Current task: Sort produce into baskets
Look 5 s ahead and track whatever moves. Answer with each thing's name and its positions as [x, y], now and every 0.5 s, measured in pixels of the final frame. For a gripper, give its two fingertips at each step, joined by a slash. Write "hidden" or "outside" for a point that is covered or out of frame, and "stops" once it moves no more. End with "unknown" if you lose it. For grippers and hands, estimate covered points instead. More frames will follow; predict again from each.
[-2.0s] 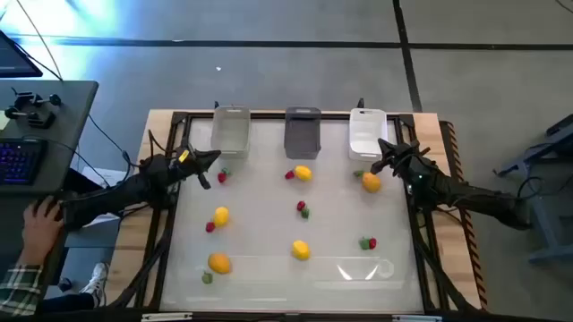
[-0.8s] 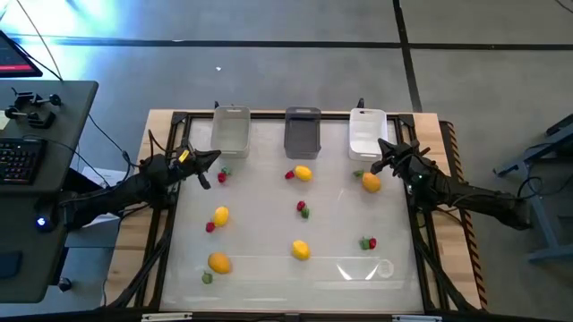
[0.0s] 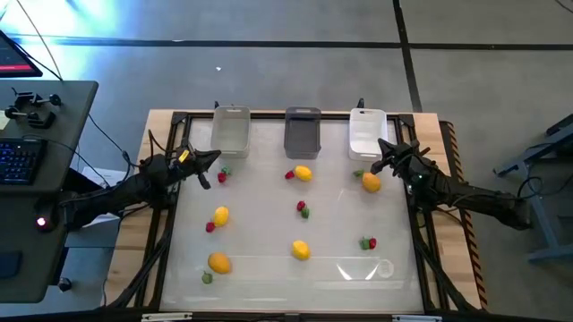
robot's left gripper: [221, 152]/[221, 152] [221, 152]/[221, 152] [220, 151]/[220, 152] [221, 160]/[221, 160] [232, 171]/[232, 171] [241, 169]/[241, 169] [254, 182]/[254, 182] [269, 206]/[269, 206] [290, 228]/[289, 229] [292, 248]/[288, 254] [290, 254]/[283, 267]

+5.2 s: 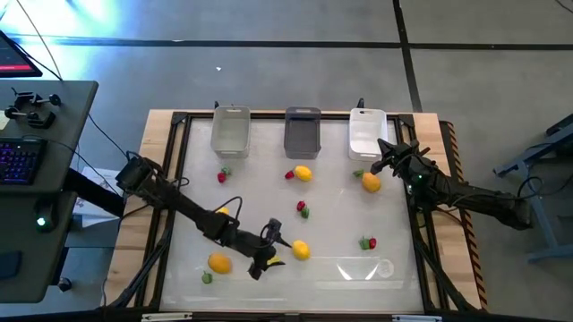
yellow lemon: [301, 250] [301, 250] [302, 250] [303, 249] [304, 248] [304, 247] [304, 247] [304, 247] [305, 247] [307, 248] [307, 237]
robot's left gripper: [292, 247]/[286, 262] [296, 245]/[290, 260] [303, 243]/[297, 256] [303, 237]/[296, 249] [301, 239]/[295, 249] [295, 243]/[293, 256] [299, 245]/[301, 265] [300, 235]/[305, 253] [300, 237]/[306, 255] [305, 238]/[310, 256] [303, 238]/[305, 252]

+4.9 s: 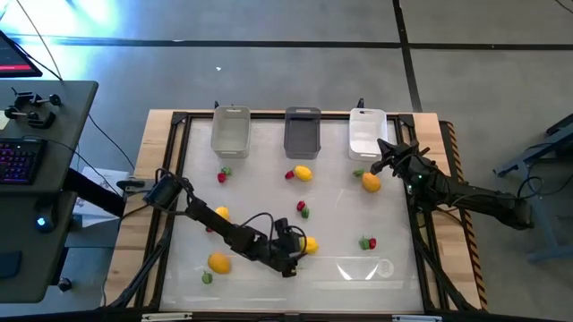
yellow lemon: [308, 245] [303, 205] [298, 164] [295, 130] [299, 125] [298, 121] [297, 121] hidden [300, 123] [299, 124] hidden
robot's left gripper: [303, 237]/[306, 253] [304, 233]/[305, 241] [295, 175]/[298, 183] [288, 125]/[291, 131] [293, 121]/[296, 126] [291, 120]/[294, 125] [287, 116]/[293, 124] [288, 118]/[292, 126] [291, 150]/[291, 151] [296, 157]/[296, 157] [304, 150]/[304, 150]

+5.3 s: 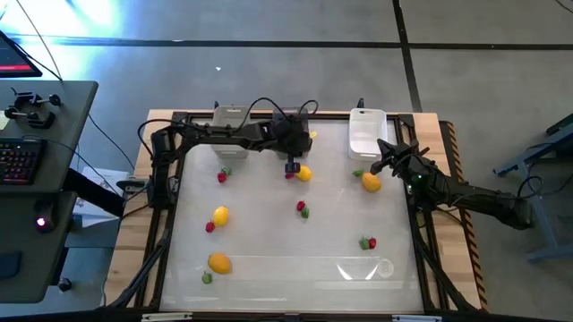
robot's left gripper: [307, 150]/[307, 150] [321, 156]/[321, 156] [308, 163]/[308, 163] [274, 179]/[274, 179] [260, 178]/[260, 178] [260, 176]/[260, 176] [259, 167]/[259, 167] [259, 165]/[259, 165] [259, 165]/[259, 165] [258, 159]/[258, 159] [258, 159]/[258, 159]
robot's right gripper: [378, 140]/[378, 140] [378, 140]/[378, 140] [378, 140]/[378, 140] [378, 140]/[378, 140] [378, 140]/[378, 140] [372, 142]/[372, 142] [360, 153]/[360, 153] [349, 169]/[349, 169] [329, 185]/[329, 185] [307, 203]/[311, 194] [297, 211]/[302, 197]

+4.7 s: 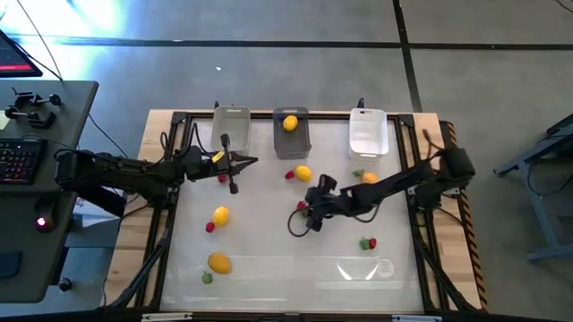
robot's right gripper: [302, 208]/[307, 195] [297, 212]/[303, 198] [298, 208]/[302, 199] [308, 184]/[312, 177] [361, 128]/[369, 125] [369, 127]/[376, 126] [367, 125]/[374, 124] [360, 126]/[367, 124] [360, 130]/[367, 127] [353, 123]/[365, 116] [334, 139]/[338, 134]

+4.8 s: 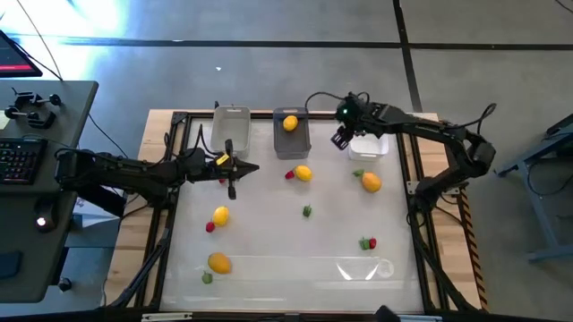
robot's left gripper: [259, 167]/[259, 167] [259, 167]/[259, 167] [255, 176]/[255, 176] [243, 180]/[243, 181] [236, 175]/[234, 179] [231, 169]/[229, 174] [229, 173]/[229, 173] [241, 169]/[241, 169] [239, 133]/[239, 133] [238, 128]/[238, 128] [238, 137]/[238, 138]
robot's right gripper: [340, 131]/[346, 125] [325, 154]/[328, 148] [312, 171]/[314, 166] [315, 163]/[317, 156] [322, 148]/[323, 142] stops

